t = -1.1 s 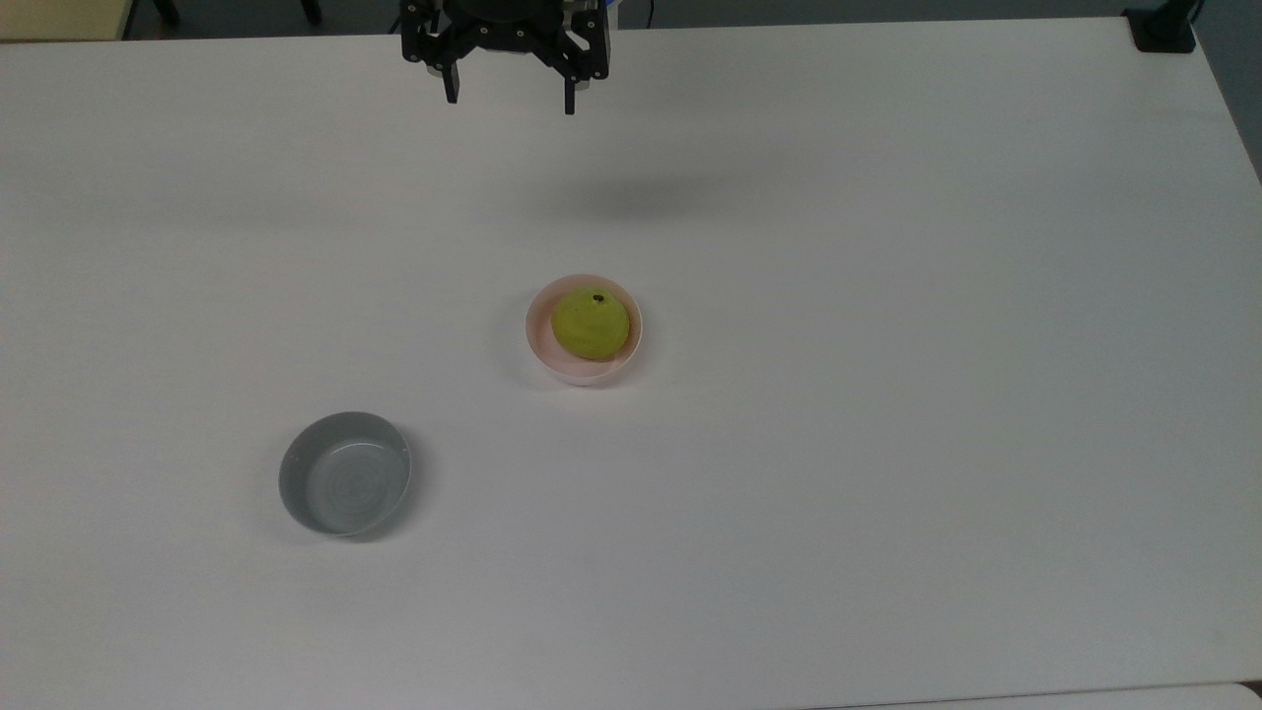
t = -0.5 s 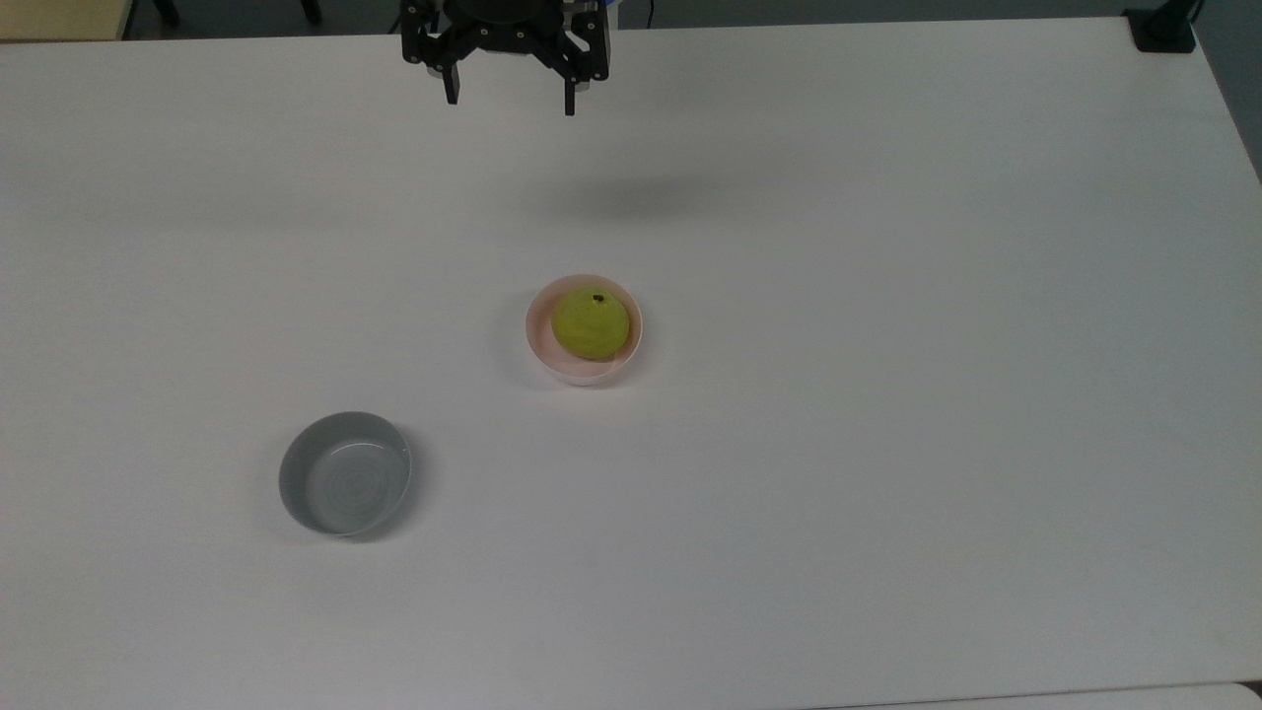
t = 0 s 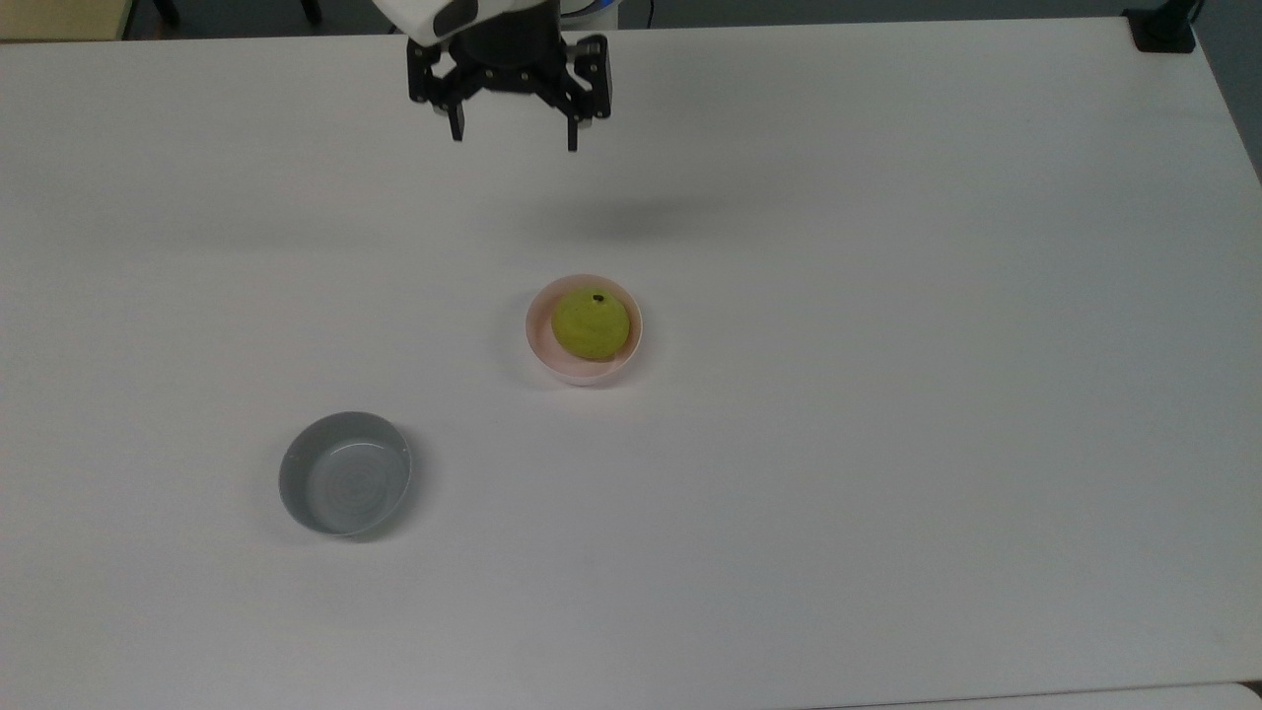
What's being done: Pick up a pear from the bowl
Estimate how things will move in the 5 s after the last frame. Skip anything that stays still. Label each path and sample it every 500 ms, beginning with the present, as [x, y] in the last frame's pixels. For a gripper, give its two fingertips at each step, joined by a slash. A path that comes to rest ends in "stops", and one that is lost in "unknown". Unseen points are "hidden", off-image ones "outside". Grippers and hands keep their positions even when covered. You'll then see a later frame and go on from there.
green pear: [590, 323] [590, 323] [590, 323] [590, 323] [589, 324] [586, 325] [583, 312] [547, 258] [433, 204] [375, 250] [378, 326]
gripper: [464, 136]/[567, 143] [501, 232]/[595, 217] [536, 278]/[623, 258] [543, 315]/[624, 294] [546, 326]/[624, 306] [553, 329]/[618, 312] [552, 328]/[618, 311] [529, 252]/[603, 240] [388, 194]/[473, 194] [318, 250]/[398, 250] [340, 344]/[413, 342]

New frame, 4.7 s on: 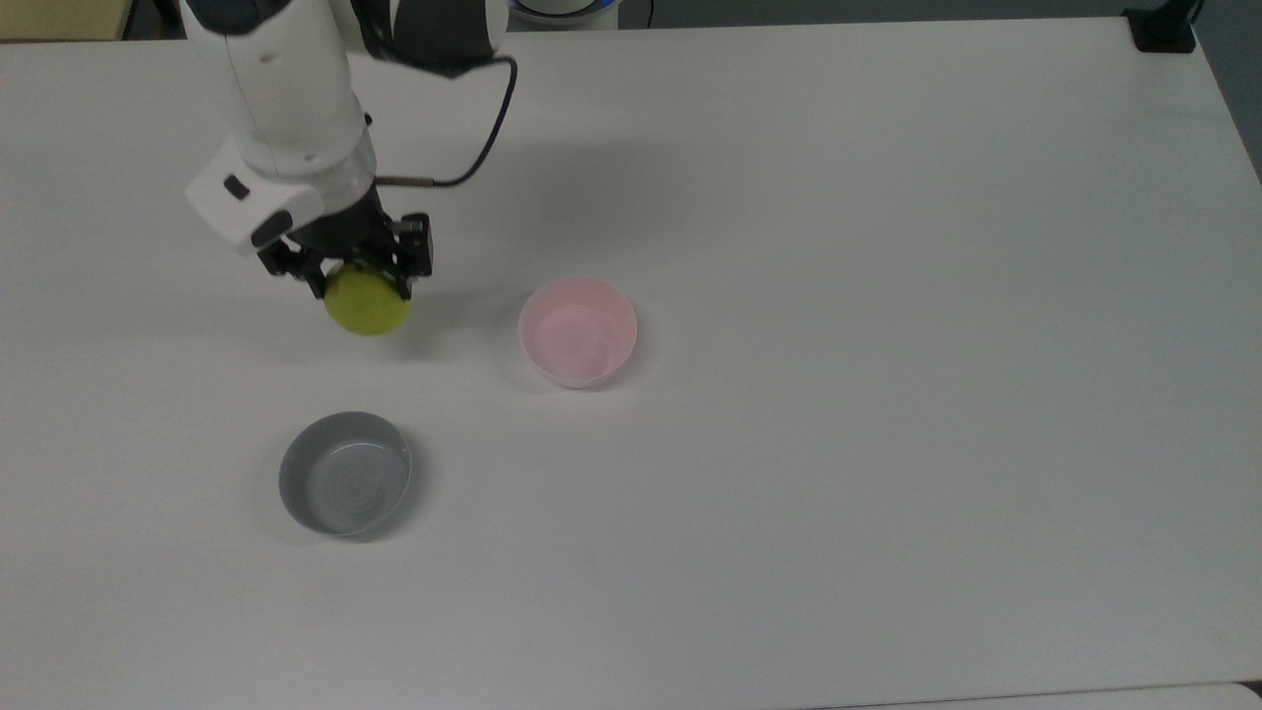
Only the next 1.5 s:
green pear: [367, 294] [388, 354] [392, 365] [392, 365]
gripper: [328, 297]/[403, 296] [344, 356]/[422, 354] [342, 344]/[433, 341] [417, 239]/[518, 243]

